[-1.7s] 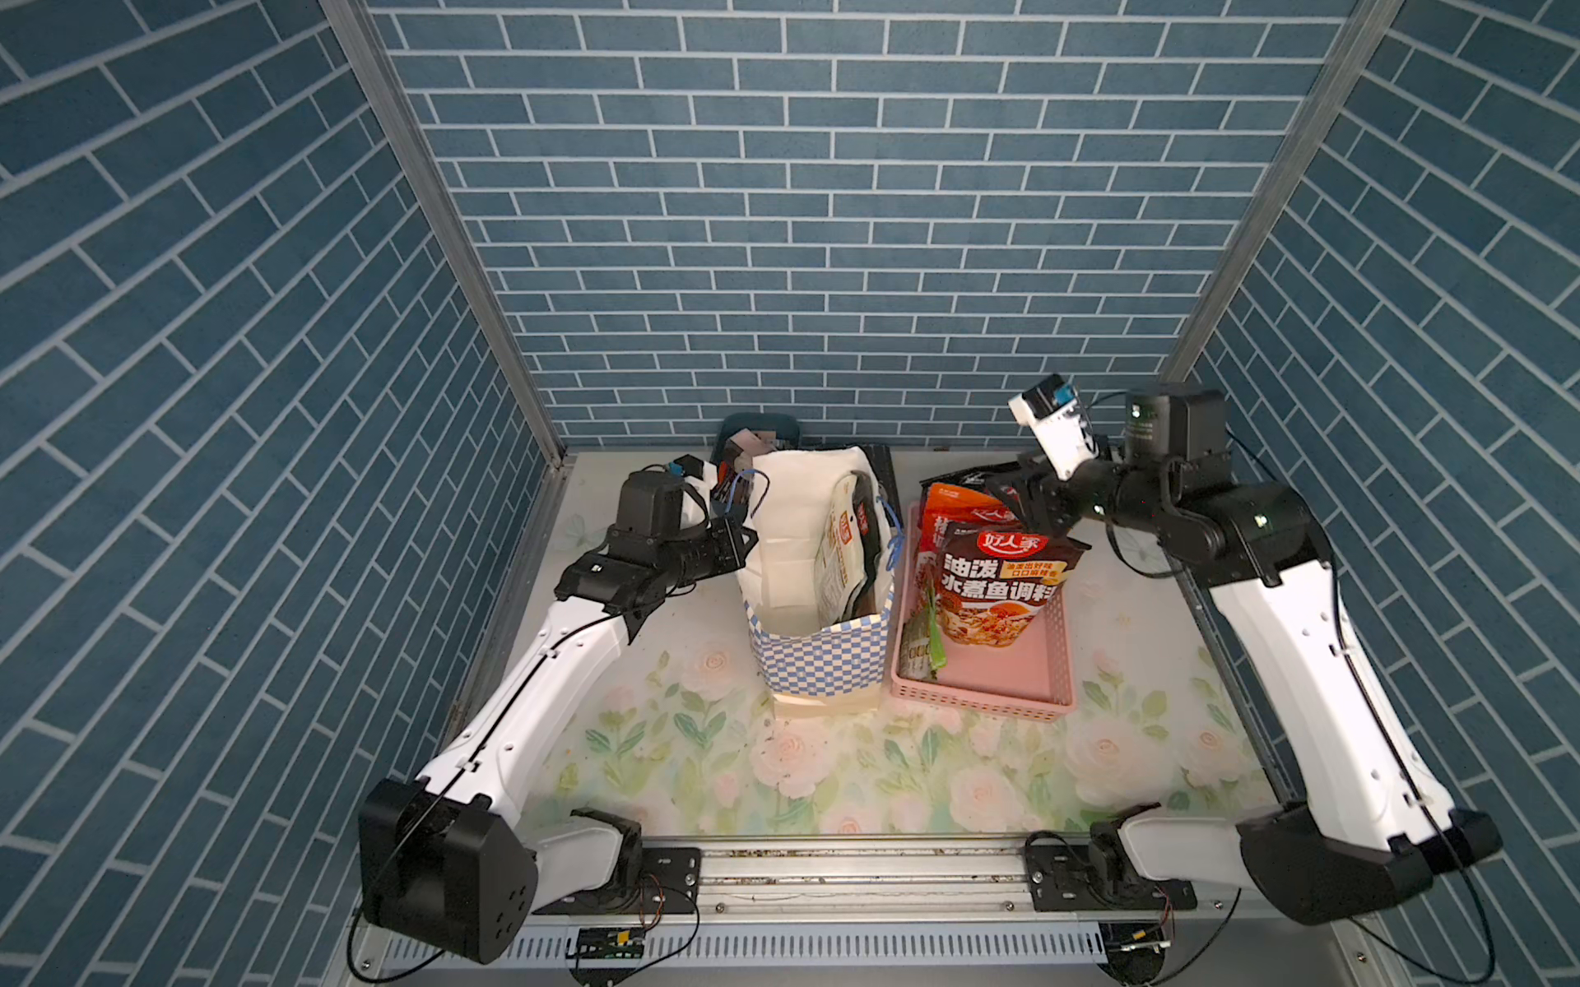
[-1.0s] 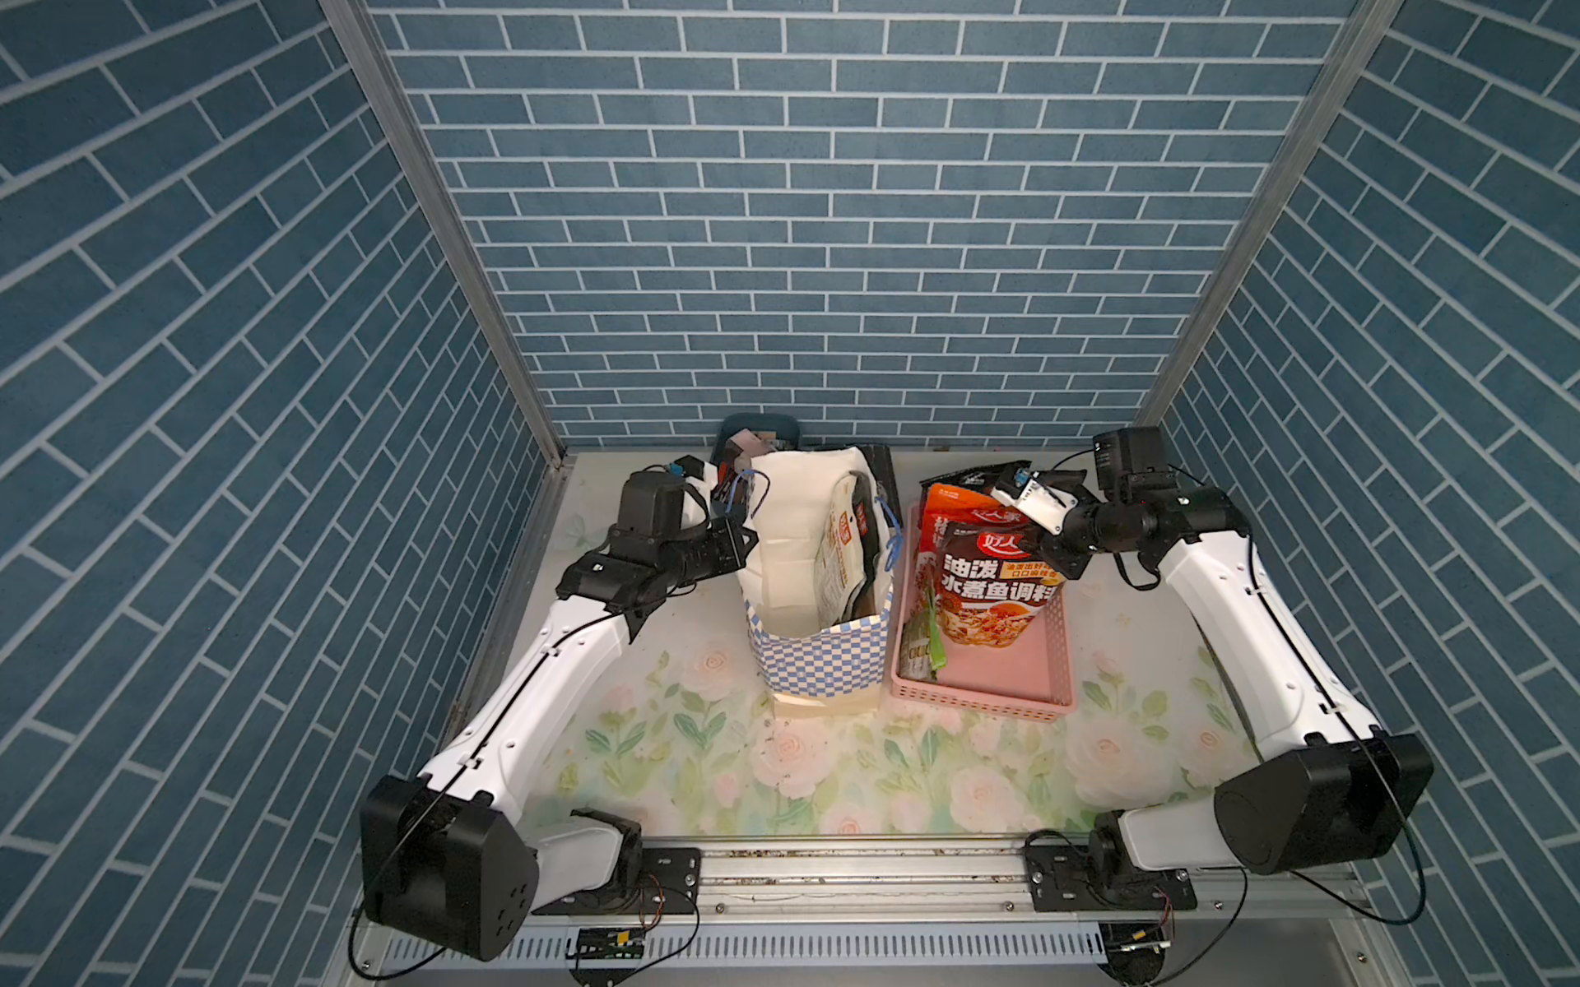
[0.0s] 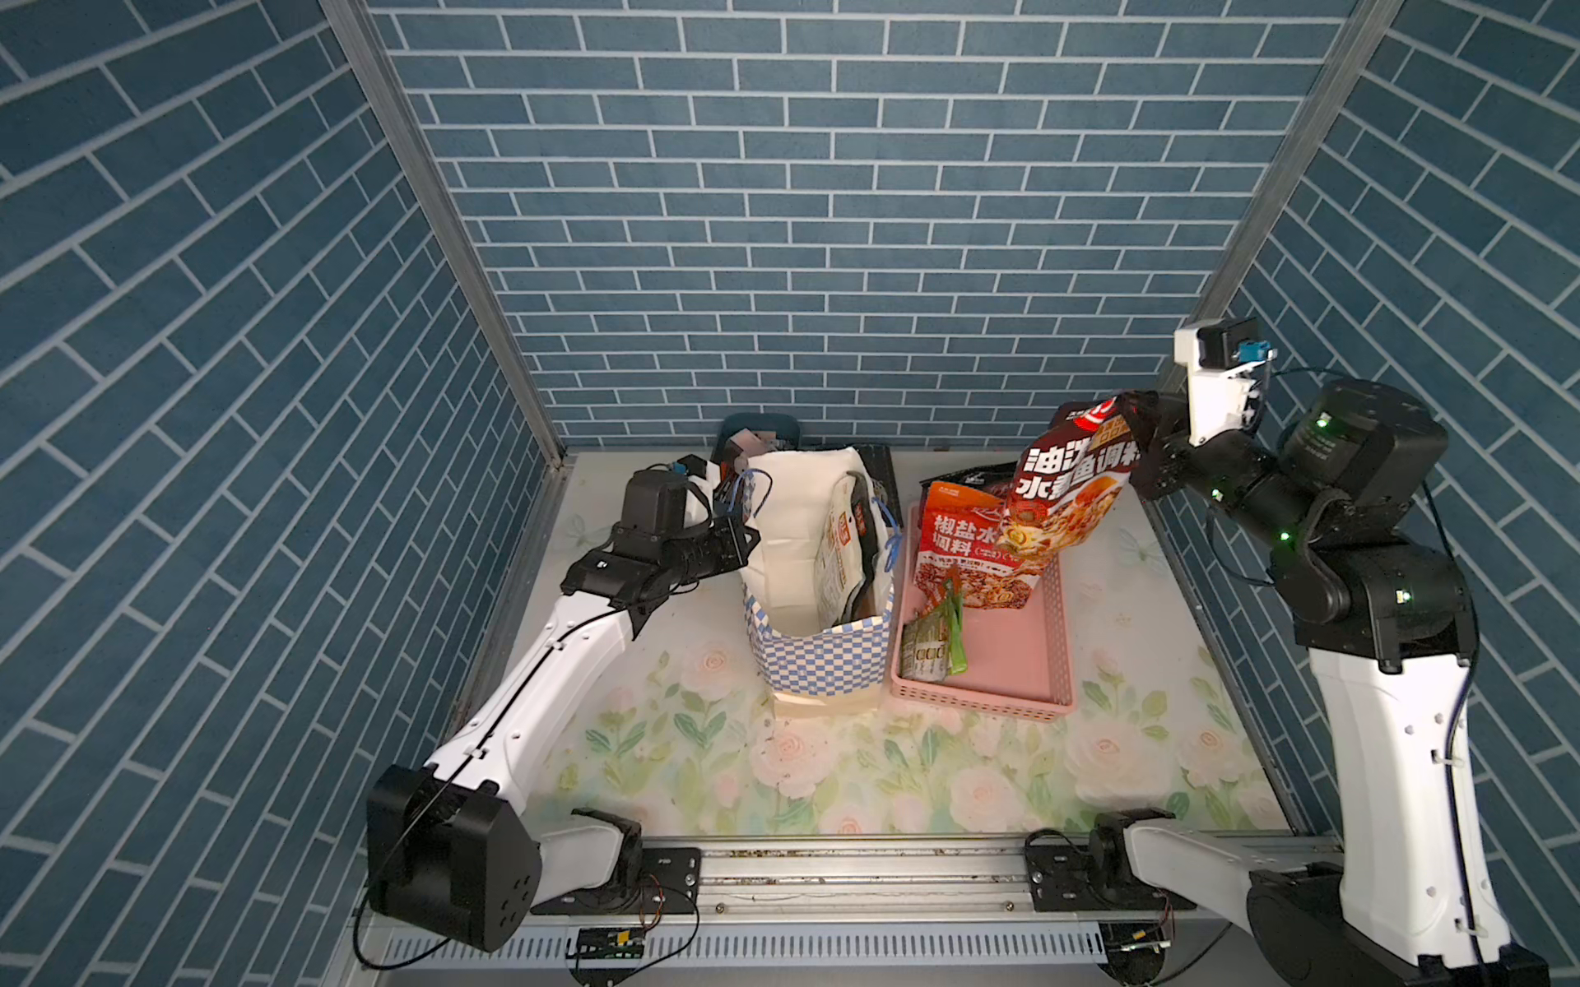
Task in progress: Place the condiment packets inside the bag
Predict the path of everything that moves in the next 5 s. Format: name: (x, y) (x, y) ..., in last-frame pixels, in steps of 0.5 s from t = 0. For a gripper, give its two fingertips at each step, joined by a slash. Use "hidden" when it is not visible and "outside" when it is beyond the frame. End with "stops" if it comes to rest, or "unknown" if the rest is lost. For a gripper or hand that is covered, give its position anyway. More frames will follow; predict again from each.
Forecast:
blue checkered bag: (822, 582) (822, 582) (822, 582) (822, 582) (823, 582) (824, 582) (854, 575) stops
dark red condiment packet: (1074, 481) (900, 469) (829, 493) (825, 509) (823, 514) (826, 505) (844, 493) (887, 448) (890, 444) (902, 459) (933, 455)
robot's left gripper: (756, 537)/(758, 536) (757, 537)/(758, 536) (757, 537)/(759, 537) (758, 538)/(760, 537) (758, 538)/(760, 537) (758, 537)/(760, 537) (813, 504)/(815, 504) (822, 526)/(824, 526) (831, 514)/(832, 514) (853, 508)/(855, 508) (847, 519)/(849, 519)
robot's right gripper: (1117, 397)/(1119, 396) (938, 299)/(938, 298) (839, 399)/(840, 397) (837, 424)/(837, 422) (830, 428)/(830, 427) (834, 386)/(834, 385) (846, 399)/(847, 398) (929, 332)/(930, 330) (913, 335)/(914, 334) (936, 365)/(937, 364) (949, 354)/(950, 352)

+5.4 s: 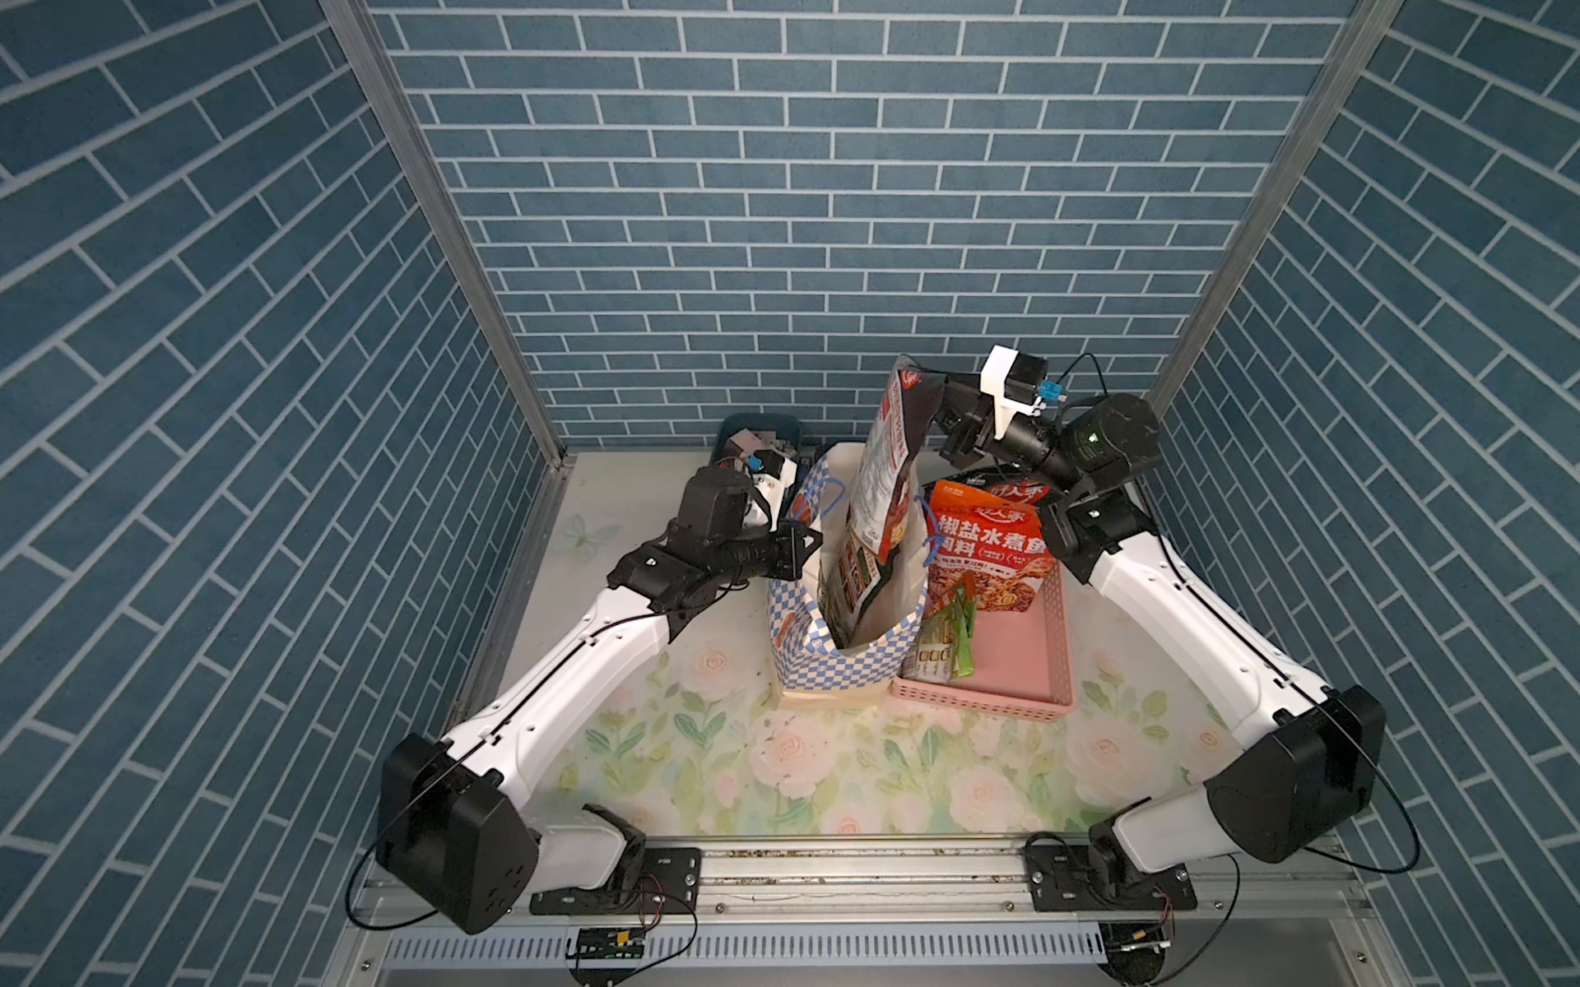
blue checkered bag: (847, 577) (852, 577) (858, 578) (863, 578) (868, 579) (872, 580) (872, 580) (874, 577) (851, 576) (827, 575) (806, 577)
dark red condiment packet: (891, 469) (876, 472) (867, 475) (881, 483) (895, 490) (904, 501) (884, 518) (876, 538) (834, 553) (801, 564) (808, 559)
robot's left gripper: (819, 538)/(821, 538) (812, 527)/(814, 527) (837, 509)/(839, 509) (884, 522)/(886, 522) (866, 520)/(868, 520) (862, 519)/(864, 519) (856, 518)/(858, 519) (854, 519)/(856, 519) (813, 522)/(815, 522) (754, 532)/(756, 531) (739, 533)/(741, 533)
robot's right gripper: (906, 372)/(907, 370) (894, 374)/(895, 372) (892, 375)/(892, 374) (971, 361)/(972, 359) (946, 375)/(947, 374) (916, 410)/(917, 408) (895, 435)/(895, 434) (902, 461)/(911, 442) (945, 450)/(982, 408) (970, 463)/(1012, 442) (1005, 536)/(1041, 500)

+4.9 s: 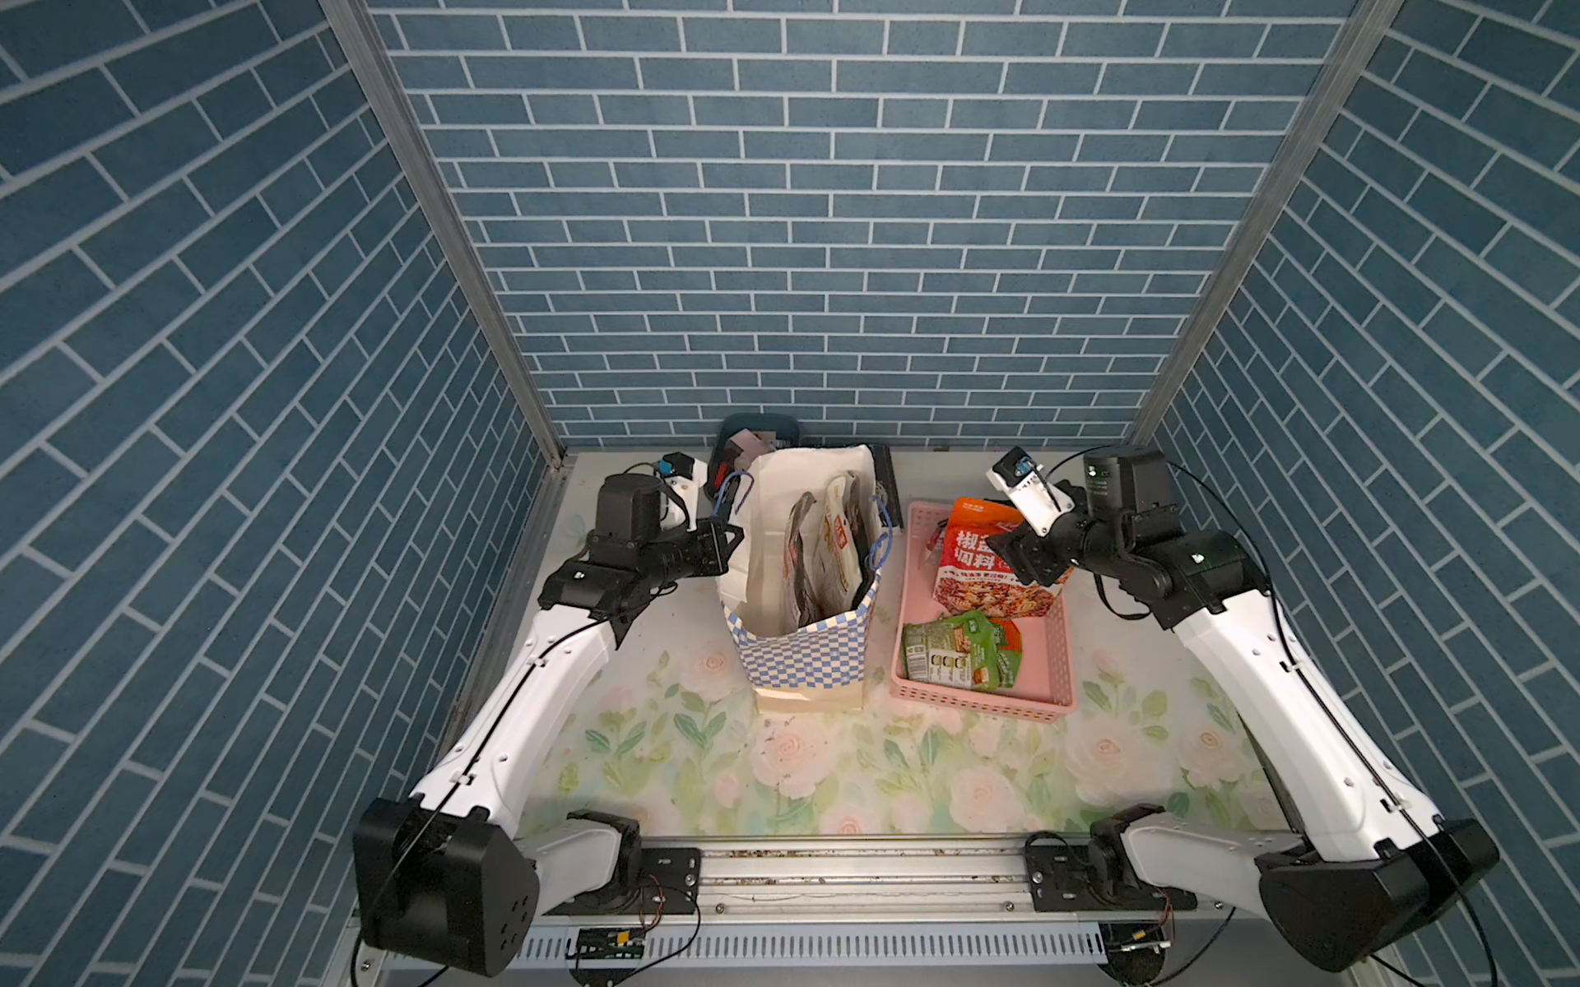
orange condiment packet: (1002, 558) (1002, 558) (1004, 561) (1021, 544) (1034, 457) (924, 395) (786, 453) (788, 476) (813, 464) (815, 452) (800, 441)
robot's right gripper: (990, 541)/(1026, 506) (1032, 530)/(1052, 506) (1054, 545)/(1066, 532) (1068, 519)/(1069, 519) (1130, 366)/(1131, 365) (906, 272)/(907, 270) (800, 364)/(801, 363) (798, 397)/(799, 396) (824, 370)/(825, 369) (821, 337)/(822, 337) (802, 362)/(803, 361)

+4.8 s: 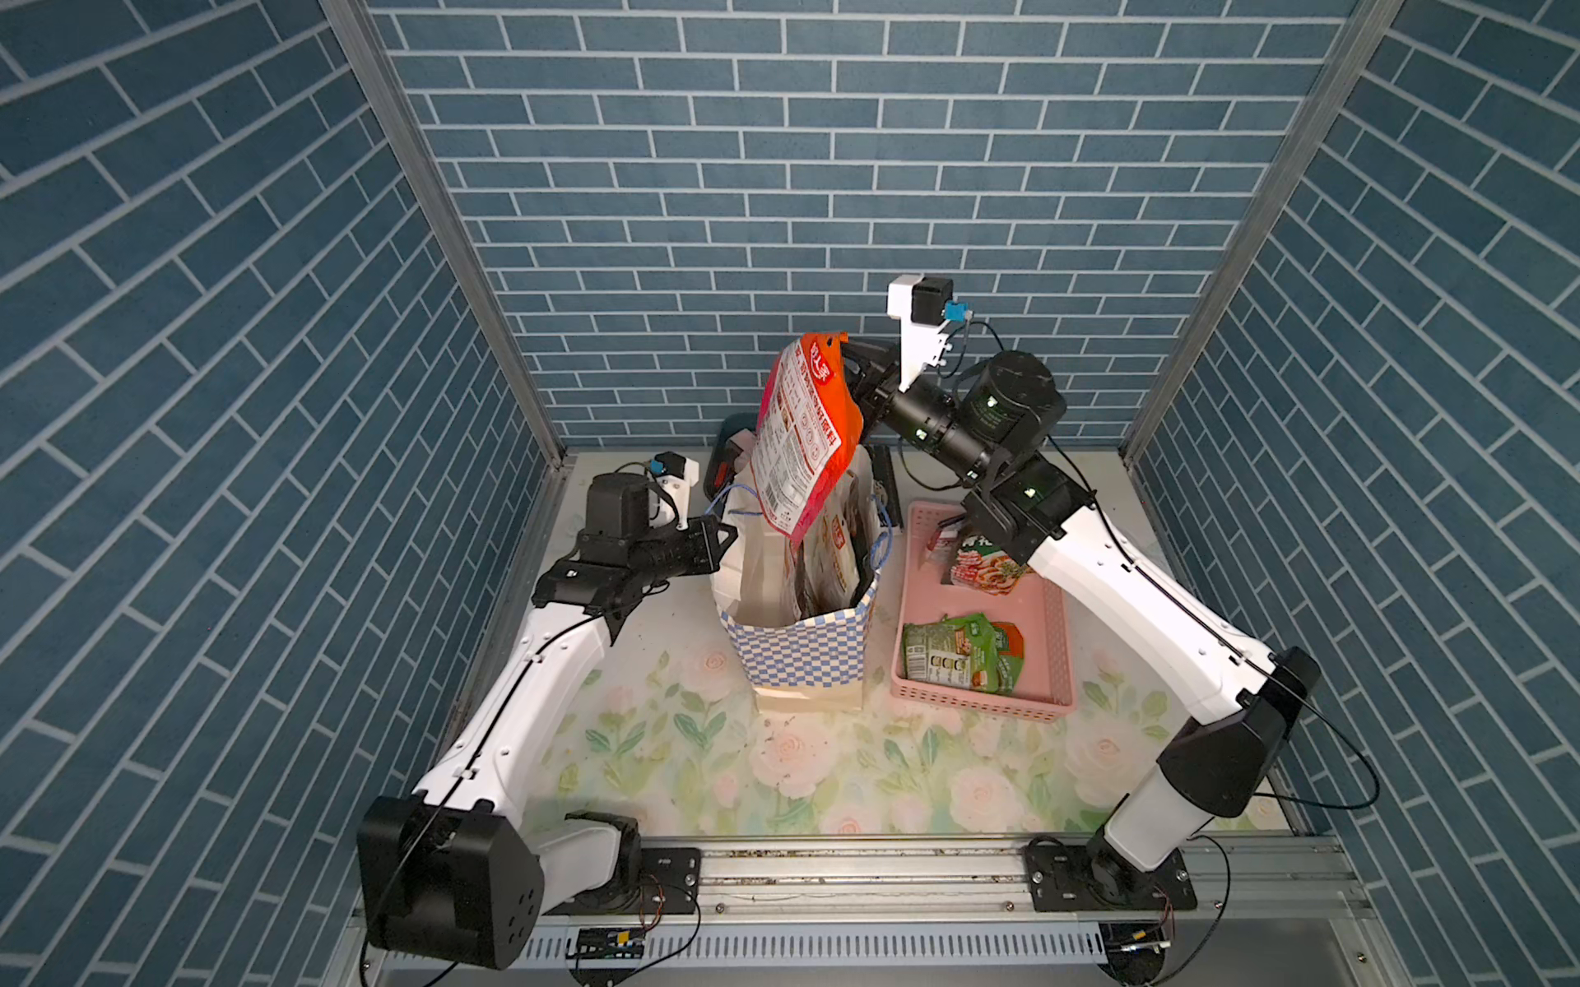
orange condiment packet: (805, 434) (795, 450) (792, 469) (779, 506) (757, 531) stops
dark green condiment packet: (1005, 543) (1005, 543) (1005, 543) (1005, 543) (1005, 543) (1003, 544) (1000, 545) (1000, 545) (995, 548) (990, 543) (987, 504)
robot's left gripper: (734, 532)/(735, 532) (692, 506)/(726, 501) (690, 489)/(704, 487) (700, 497)/(705, 496) (702, 497)/(705, 496) stops
robot's right gripper: (808, 341)/(809, 341) (799, 362)/(801, 362) (797, 383)/(798, 383) (786, 413)/(787, 412) (781, 445)/(786, 442) (812, 412)/(841, 386) (1019, 532)/(1047, 505) (1027, 513)/(1040, 488) (1026, 541)/(1037, 512) (1000, 545)/(1008, 513) (1039, 481)/(1039, 480)

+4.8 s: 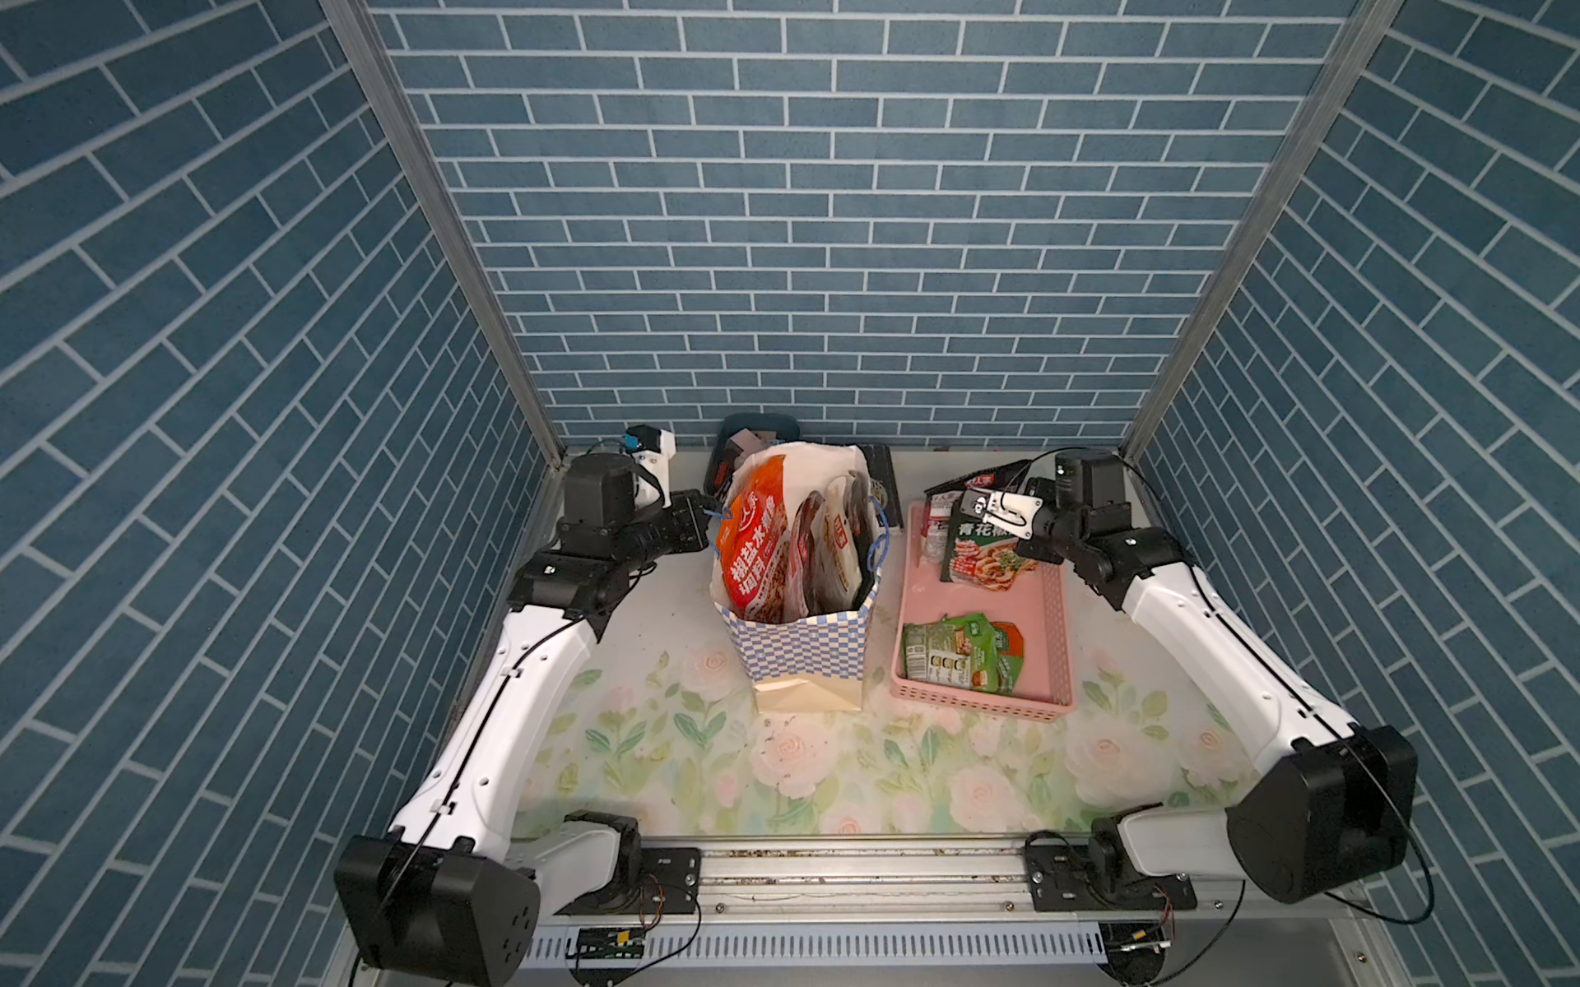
dark green condiment packet: (990, 540) (982, 450) (941, 387) (799, 447) (776, 528) (777, 539) (779, 551) stops
robot's right gripper: (1018, 506)/(1018, 505) (1049, 423)/(1051, 422) (981, 261)/(982, 260) (809, 334)/(809, 333) (781, 425)/(782, 424) (790, 461)/(791, 460) (805, 484)/(815, 442) (935, 436)/(960, 388) (973, 498)/(985, 457) (975, 523)/(978, 504) (1002, 502)/(1003, 500)

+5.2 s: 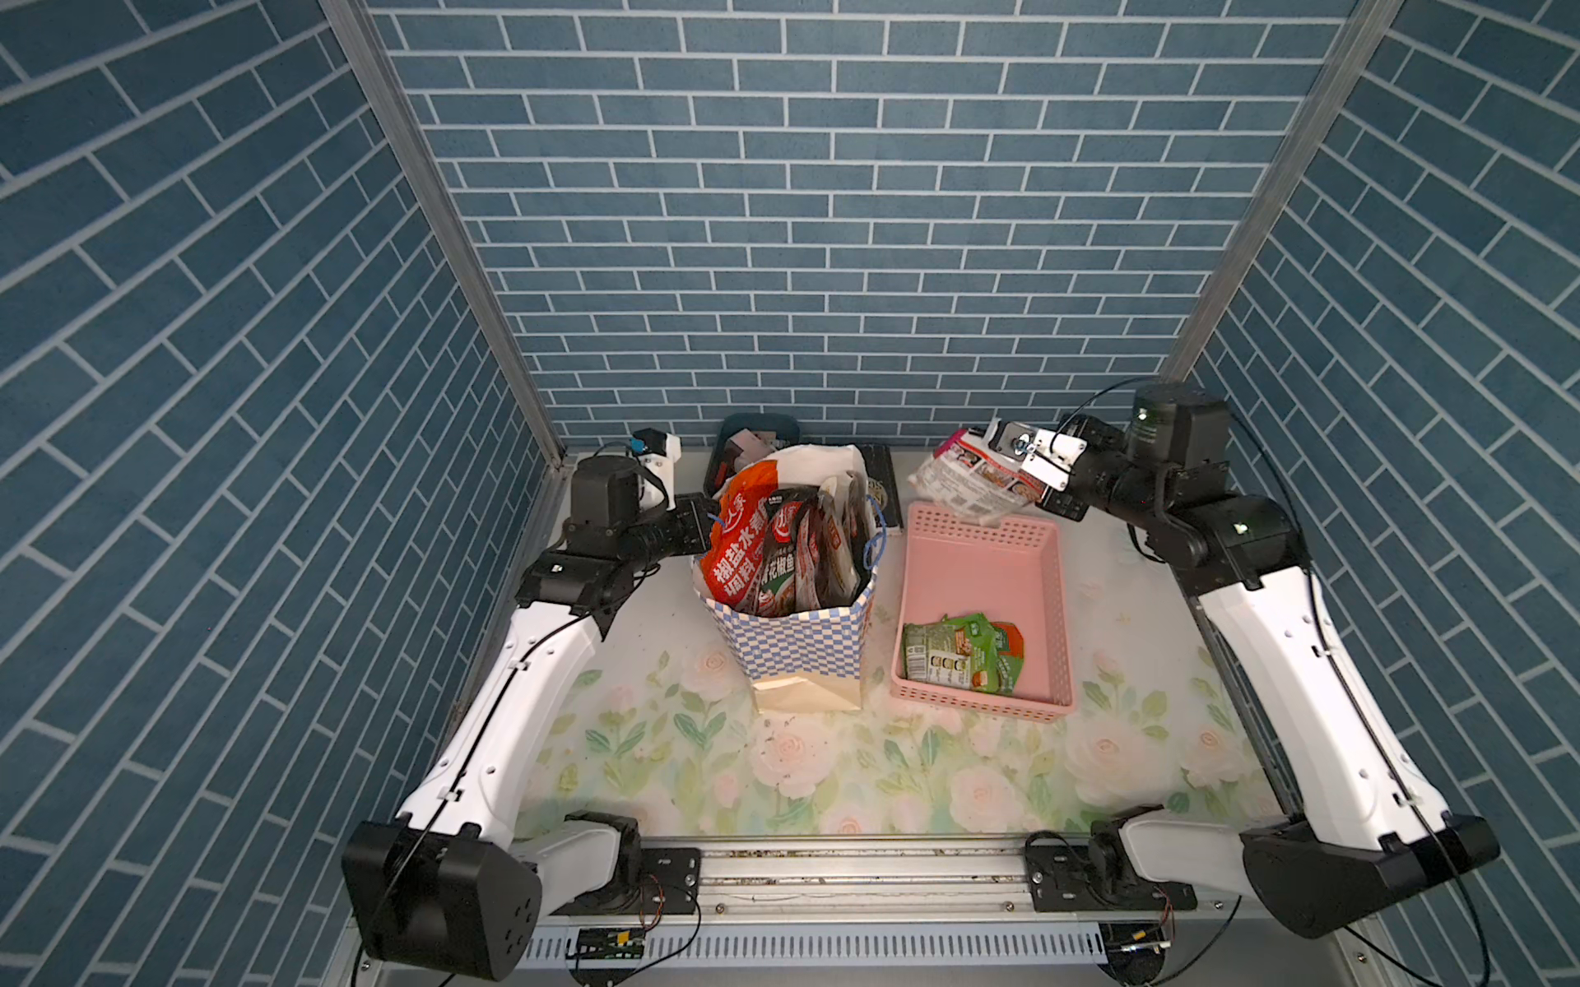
black and white condiment packet: (980, 474) (889, 478) (798, 483) (803, 518) (832, 577) (812, 586) (808, 591) (805, 595) (805, 598) (798, 592) (770, 563)
robot's left gripper: (716, 506)/(719, 505) (717, 505)/(719, 505) (717, 505)/(719, 505) (717, 508)/(719, 507) (717, 507)/(720, 506) (719, 507)/(721, 507) (720, 502)/(722, 501) (721, 501)/(724, 501) (725, 484)/(727, 483) (730, 475)/(732, 475) (754, 504)/(756, 504)
robot's right gripper: (1014, 445)/(1014, 443) (915, 360)/(916, 358) (828, 438)/(829, 436) (831, 507)/(832, 505) (865, 544)/(865, 542) (835, 546)/(835, 544) (837, 548)/(837, 546) (812, 567)/(812, 563) (817, 562)/(816, 544) (834, 571)/(835, 546) (999, 588)/(1045, 583)

